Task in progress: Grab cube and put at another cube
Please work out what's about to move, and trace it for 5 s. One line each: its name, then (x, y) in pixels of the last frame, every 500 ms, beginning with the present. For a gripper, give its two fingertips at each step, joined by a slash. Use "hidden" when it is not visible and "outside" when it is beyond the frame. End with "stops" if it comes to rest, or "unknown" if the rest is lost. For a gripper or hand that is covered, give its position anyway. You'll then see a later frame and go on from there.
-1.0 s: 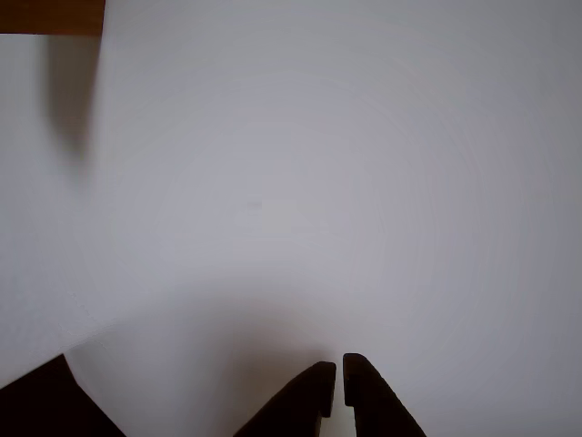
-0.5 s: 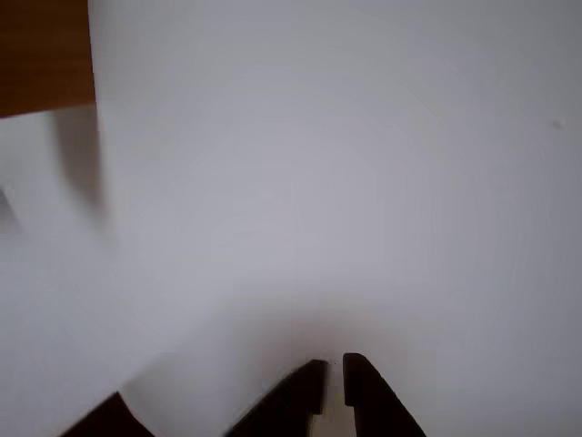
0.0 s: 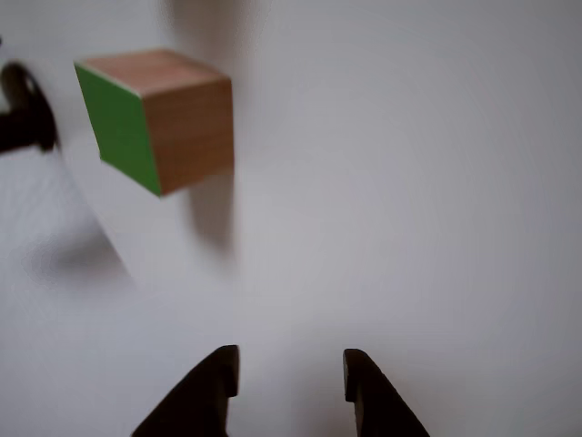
wooden cube with green face: (156, 119) (206, 200) (226, 218) (245, 284) (235, 323) (226, 347) (236, 362) (246, 366) (246, 366) (246, 350) (246, 311)
gripper: (233, 348)/(350, 351) (152, 352)/(350, 351) (60, 374)/(350, 351) (61, 374)/(350, 351) (69, 371)/(350, 350) (103, 362)/(350, 350) (130, 355)/(350, 350) (139, 353)/(350, 350) stops

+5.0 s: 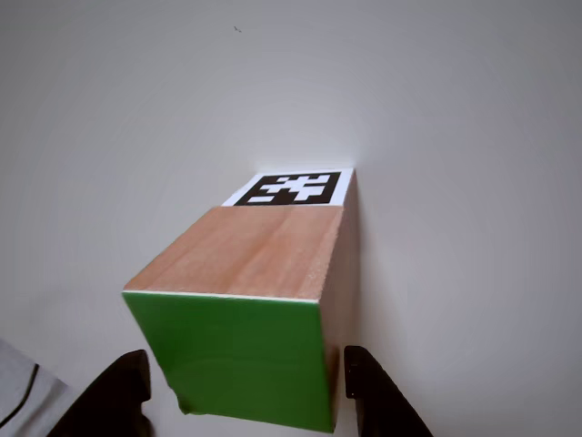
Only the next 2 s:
wooden cube with green face: (246, 311) (195, 235) (114, 18) hidden hidden
gripper: (140, 352)/(351, 349) (115, 358)/(351, 349) (105, 360)/(351, 349) (97, 364)/(350, 351) (264, 351)/(349, 353)

